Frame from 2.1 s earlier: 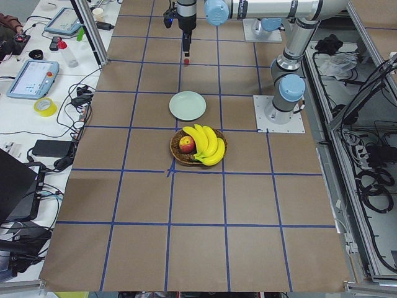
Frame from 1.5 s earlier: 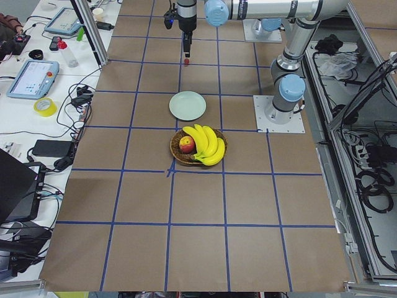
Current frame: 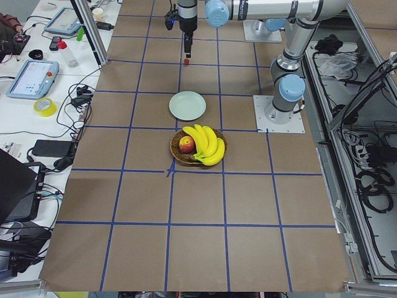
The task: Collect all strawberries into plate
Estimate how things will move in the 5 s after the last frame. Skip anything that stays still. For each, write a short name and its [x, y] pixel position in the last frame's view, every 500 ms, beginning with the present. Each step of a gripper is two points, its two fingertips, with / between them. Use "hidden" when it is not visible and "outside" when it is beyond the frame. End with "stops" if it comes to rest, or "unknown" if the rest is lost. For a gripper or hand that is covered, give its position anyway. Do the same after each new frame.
small red strawberry: [187, 61] [187, 61] [187, 61] [187, 61] [187, 64] [189, 69] [191, 74] [192, 75] stops
robot's right gripper: [182, 18]/[184, 10] [182, 49]/[185, 41] [186, 62]/[188, 54] [186, 65]/[188, 59] [186, 64]/[187, 61] [186, 69]/[187, 67] [190, 77]/[191, 75] [191, 71]/[192, 64] [181, 46]/[182, 37] [184, 31]/[185, 23] [186, 32]/[185, 24]

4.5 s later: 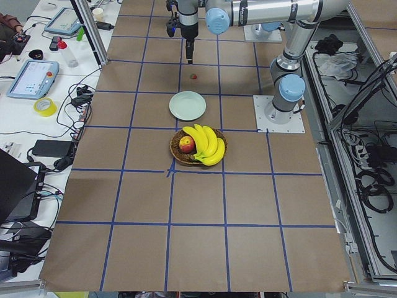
robot's right gripper: [184, 31]/[185, 23] [186, 32]/[185, 24] [188, 32]/[187, 25] [187, 31]/[187, 26] [186, 31]/[186, 27] [185, 30]/[185, 27] [187, 41]/[188, 39] [199, 64]/[200, 62] [200, 73]/[201, 70] [195, 64]/[198, 56] [188, 38]/[190, 29]

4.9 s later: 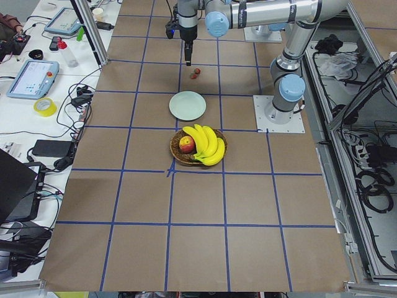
robot's right gripper: [188, 40]/[190, 31] [193, 24]/[194, 16] [194, 27]/[194, 20] [195, 29]/[195, 23] [195, 27]/[195, 25] [192, 35]/[193, 32] [191, 56]/[192, 54] [190, 69]/[192, 67] [191, 70]/[194, 64] [188, 46]/[192, 39] [184, 1]/outside

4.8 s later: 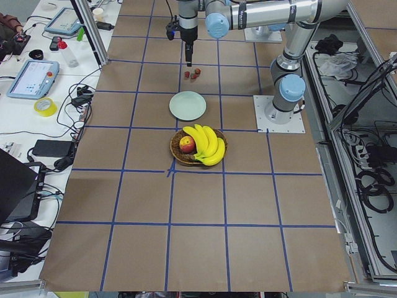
small red strawberry: [187, 74] [187, 74] [187, 74] [187, 74] [187, 74] [187, 74] [182, 74] [175, 74] [168, 73] [171, 91] [175, 104]
robot's left gripper: [189, 67]/[190, 55] [185, 64]/[185, 51] [176, 65]/[177, 52] [176, 72]/[179, 60] [182, 77]/[186, 66] [184, 80]/[188, 69] [186, 79]/[188, 72] [182, 72]/[184, 68] [171, 71]/[172, 67] [172, 97]/[174, 92] [183, 111]/[184, 105]
robot's right gripper: [184, 17]/[187, 10] outside outside stops

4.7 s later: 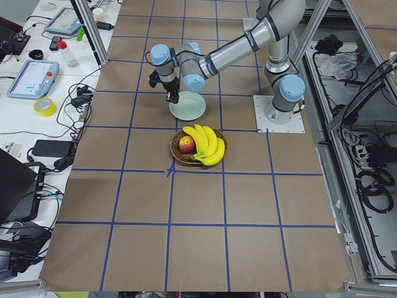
small red strawberry: hidden hidden hidden hidden [194, 76] [194, 76] [194, 76] [194, 76] [190, 74] [185, 77] [185, 91]
small red strawberry: [172, 100] [177, 106] [181, 111] [184, 115] stops
robot's left gripper: [176, 104]/[178, 98] [185, 112]/[186, 106] [181, 107]/[184, 93] [180, 86]/[181, 74] [187, 75]/[184, 65] [192, 79]/[188, 69] [195, 81]/[191, 70] [196, 81]/[193, 73] [192, 78]/[191, 74] [180, 75]/[179, 71] [184, 95]/[184, 90]

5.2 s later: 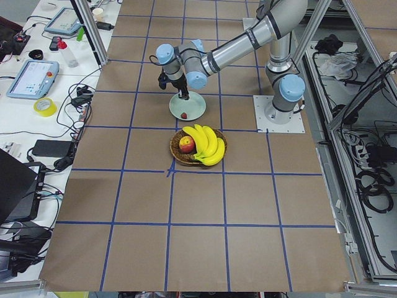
small red strawberry: [185, 97] [188, 106] stops
small red strawberry: hidden hidden [197, 71] [197, 71] [197, 71] [197, 71] [193, 74] [187, 76] [182, 79] [190, 91] [198, 103]
robot's left gripper: [187, 100]/[188, 95] [187, 107]/[187, 96] [183, 92]/[182, 80] [188, 72]/[186, 61] [195, 74]/[191, 63] [200, 76]/[195, 66] [201, 76]/[198, 70] [192, 70]/[191, 66] [183, 82]/[182, 78] [185, 95]/[184, 90] [182, 95]/[181, 84]

